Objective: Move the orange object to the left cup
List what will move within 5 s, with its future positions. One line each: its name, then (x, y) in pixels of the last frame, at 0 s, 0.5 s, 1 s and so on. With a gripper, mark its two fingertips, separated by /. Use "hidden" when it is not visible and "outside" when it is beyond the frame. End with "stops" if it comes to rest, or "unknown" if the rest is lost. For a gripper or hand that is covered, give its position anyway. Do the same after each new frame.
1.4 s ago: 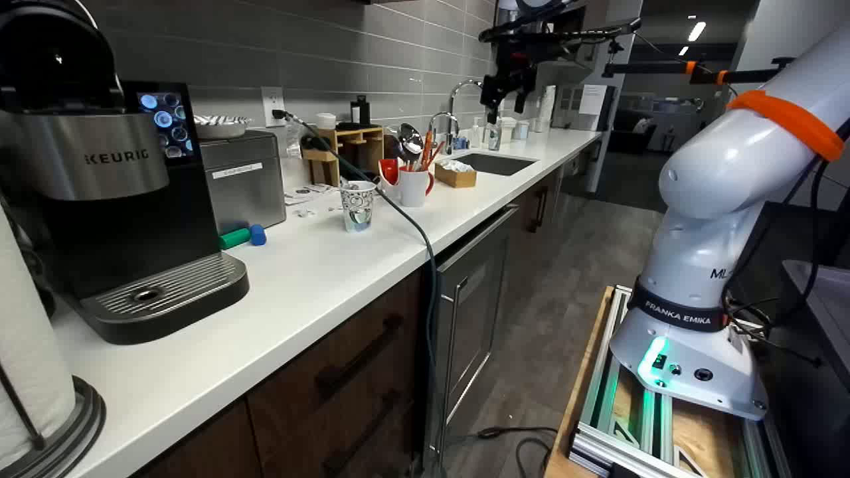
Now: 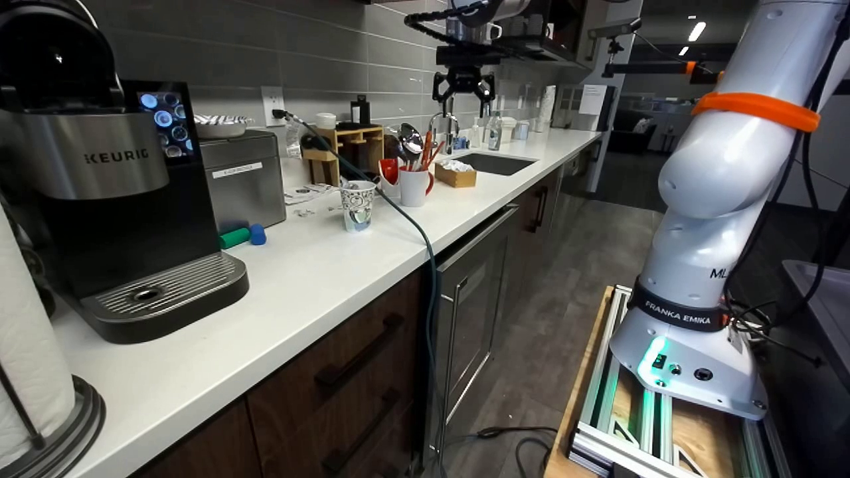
orange plastic utensil: (424, 163) (424, 163) (424, 163) (424, 163) (424, 163) (423, 165) (425, 152) (433, 125) (426, 111) (406, 109) (385, 119)
gripper: (480, 117)/(446, 117) (478, 127)/(445, 126) (464, 135)/(435, 128) (452, 140)/(426, 131) (446, 144)/(423, 134) (437, 147)/(428, 143) (435, 126)/(433, 125) (444, 93)/(443, 92) (450, 70)/(448, 69) (426, 63)/(423, 62) (397, 84)/(394, 83)

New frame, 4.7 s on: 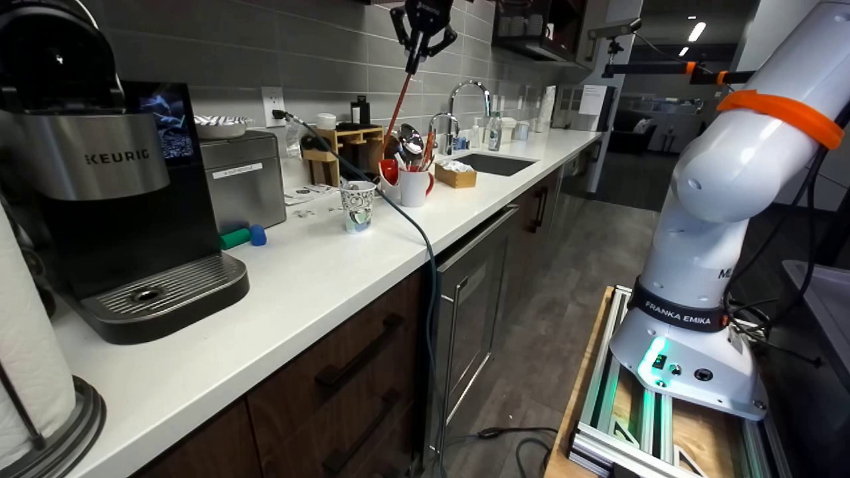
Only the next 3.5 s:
orange plastic utensil: (397, 108) (380, 128) (386, 143) (381, 138) (377, 136) (373, 149) (367, 162) (349, 175)
gripper: (413, 72)/(410, 71) (392, 90)/(389, 89) (397, 106)/(394, 105) (397, 101)/(394, 100) (387, 94)/(384, 93) (383, 107)/(380, 106) (383, 121)/(378, 120) (396, 119)/(368, 113)

